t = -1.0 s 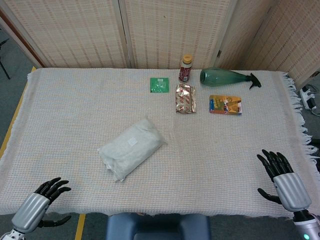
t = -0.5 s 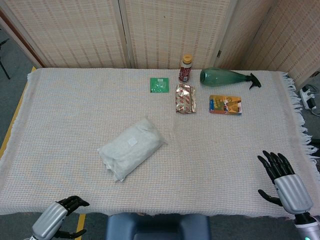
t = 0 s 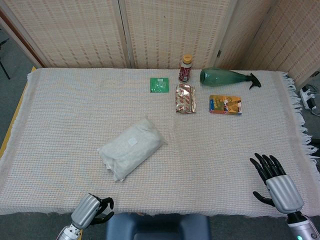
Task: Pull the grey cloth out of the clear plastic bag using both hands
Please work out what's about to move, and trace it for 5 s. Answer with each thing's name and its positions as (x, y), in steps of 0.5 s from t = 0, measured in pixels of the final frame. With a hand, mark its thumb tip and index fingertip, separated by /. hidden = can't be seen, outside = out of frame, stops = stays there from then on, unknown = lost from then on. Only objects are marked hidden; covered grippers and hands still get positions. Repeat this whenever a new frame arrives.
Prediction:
left robot hand: (114, 213)/(112, 209) (117, 194)/(119, 185) (116, 184)/(117, 179) (117, 183)/(118, 179) (118, 181)/(118, 178) (119, 181)/(119, 178) (119, 180)/(119, 176) (120, 182)/(120, 179) (120, 185)/(120, 182) (122, 185)/(122, 182) (122, 183)/(122, 179)
right robot hand: (253, 192)/(250, 158) (254, 191)/(250, 158) (254, 193)/(250, 159) (254, 193)/(250, 160) (254, 193)/(249, 160) (254, 193)/(249, 160) (253, 193)/(248, 160) (250, 192)/(245, 159) (234, 184)/(229, 156) (198, 163)/(195, 150) (174, 148)/(175, 140)

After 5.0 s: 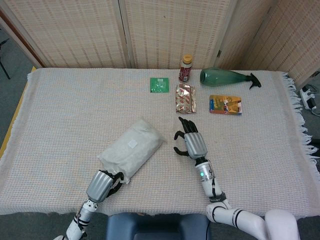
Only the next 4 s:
grey cloth: (130, 151) (130, 151) (130, 151) (131, 149) (133, 147) (128, 154) (125, 158) stops
clear plastic bag: (131, 151) (131, 151) (131, 150) (131, 149) (149, 140) (178, 133) (202, 136) (202, 140) (202, 140)
left robot hand: (122, 183)/(122, 179) (121, 181)/(122, 178) (121, 180)/(122, 176) (119, 178)/(119, 175) (105, 170)/(105, 167) (89, 164)/(89, 158) (91, 170)/(90, 151) (80, 187)/(77, 151) (51, 199)/(42, 163)
right robot hand: (174, 148)/(175, 140) (167, 144)/(169, 137) (162, 141)/(164, 136) (162, 140)/(164, 137) (181, 133)/(183, 130) (212, 127)/(214, 123) (237, 132)/(238, 117) (247, 163)/(249, 127) (271, 189)/(274, 152)

